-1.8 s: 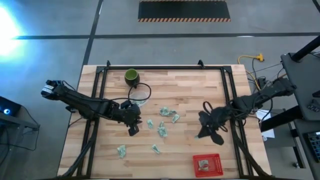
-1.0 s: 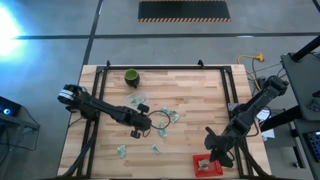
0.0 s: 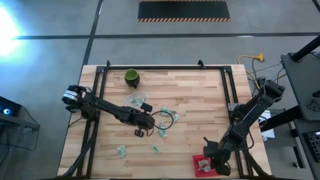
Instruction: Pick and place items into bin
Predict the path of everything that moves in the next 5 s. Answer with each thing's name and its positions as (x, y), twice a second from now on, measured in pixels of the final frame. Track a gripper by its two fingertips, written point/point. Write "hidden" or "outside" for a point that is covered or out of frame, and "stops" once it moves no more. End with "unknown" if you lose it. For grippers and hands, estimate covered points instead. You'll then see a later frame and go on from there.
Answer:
robot's left gripper: (150, 119)/(150, 122) (151, 122)/(150, 125) (153, 124)/(152, 127) (154, 123)/(151, 128) (153, 123)/(150, 129) (151, 125)/(150, 129) (150, 126)/(150, 127) (151, 124)/(151, 124) (155, 113)/(155, 113) (143, 100)/(143, 100) (139, 97)/(139, 97)
robot's right gripper: (212, 169)/(211, 167) (210, 167)/(210, 163) (203, 154)/(202, 151) (202, 151)/(201, 149) (201, 151)/(201, 148) (201, 150)/(201, 148) (201, 149)/(200, 147) (201, 149)/(200, 147) (200, 148)/(200, 146) stops

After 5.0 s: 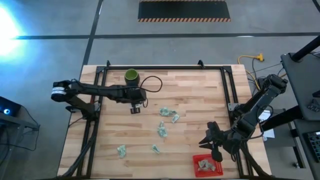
robot's left gripper: (139, 97)/(139, 97) (138, 95)/(139, 97) (138, 104)/(139, 107) (141, 113)/(142, 116) (139, 123)/(140, 126) stops
robot's right gripper: (199, 146)/(199, 144) (198, 144)/(198, 142) (189, 128)/(189, 126) (181, 122)/(181, 118) (178, 124)/(177, 119) (176, 124)/(175, 119) (176, 122)/(175, 118) (176, 120)/(175, 117) (174, 122)/(173, 118) stops

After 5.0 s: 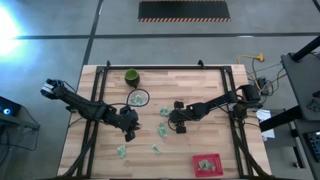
robot's left gripper: (139, 125)/(140, 128) (139, 125)/(140, 128) (139, 125)/(140, 128) (139, 125)/(140, 128) (139, 125)/(140, 128) (140, 124)/(141, 127) (143, 120)/(143, 123) (144, 116)/(145, 119) (144, 117)/(144, 120) (129, 135)/(129, 138) (121, 142)/(121, 145)
robot's right gripper: (173, 121)/(173, 116) (173, 120)/(173, 113) (174, 121)/(174, 115) (175, 121)/(175, 117) (175, 120)/(175, 119) (182, 119)/(182, 119) (198, 137)/(198, 137) (211, 159)/(211, 159) (209, 164)/(209, 163) (209, 162)/(207, 157) (204, 155)/(202, 150)

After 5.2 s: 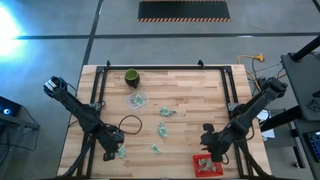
green wrapped candy: (122, 150) hidden hidden (141, 143) (142, 143) (141, 143) (141, 143) (141, 143) (141, 143) hidden hidden
green wrapped candy: (121, 152) (121, 152) hidden (140, 147) stops
robot's left gripper: (118, 149)/(118, 152) (117, 155)/(117, 158) (122, 152)/(122, 155) (138, 138)/(138, 140) (139, 137)/(139, 139) (142, 136)/(141, 140) (142, 135)/(140, 142) (142, 135)/(140, 141) (142, 137)/(141, 139) (145, 137)/(145, 137) (143, 116)/(143, 116)
robot's right gripper: (201, 149)/(200, 145) (201, 133)/(200, 128) (201, 129)/(201, 124) (201, 128)/(201, 124) (201, 127)/(201, 123) (201, 126)/(201, 123) stops

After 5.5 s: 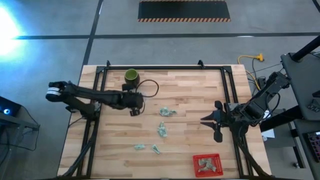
green wrapped candy: (172, 112) (172, 112) (172, 112) (172, 112) (172, 112) (172, 112) (172, 112) (172, 112) (172, 112) (176, 114) (185, 116)
robot's left gripper: (138, 97)/(138, 97) (135, 94)/(135, 94) (135, 94)/(136, 96) (139, 99)/(140, 101) (140, 112)/(141, 115) (142, 126)/(142, 129) (139, 131)/(139, 134) (139, 131)/(140, 134) (139, 131)/(140, 134) (139, 130)/(140, 133) (141, 126)/(141, 129)
robot's right gripper: (200, 123)/(201, 120) (200, 122)/(201, 120) (200, 122)/(200, 120) (200, 118)/(200, 116) (189, 116)/(190, 113) (177, 115)/(178, 110) (175, 115)/(176, 110) (175, 114)/(176, 109) (174, 114)/(174, 110) (174, 112)/(174, 112) (182, 112)/(182, 112)

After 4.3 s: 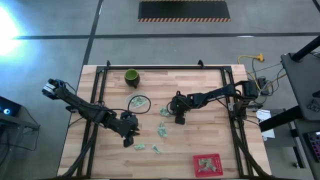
green wrapped candy: (172, 112) (181, 115) (190, 118) (201, 139) (208, 159) (209, 162) stops
robot's left gripper: (139, 130)/(140, 134) (139, 130)/(140, 133) (142, 119)/(143, 122) (144, 112)/(145, 115) (148, 113)/(149, 116) (150, 117)/(151, 120) (149, 127)/(149, 130) (139, 139)/(139, 142) (138, 143)/(138, 146) (138, 144)/(139, 148) (140, 143)/(141, 150)
robot's right gripper: (174, 113)/(174, 111) (177, 111)/(177, 111) (191, 119)/(191, 119) (206, 140)/(206, 140) (210, 159)/(210, 159) (213, 165)/(213, 165) (214, 167)/(213, 162) (212, 165)/(211, 161) (205, 152)/(204, 148) (205, 139)/(204, 134) (204, 136)/(204, 132)

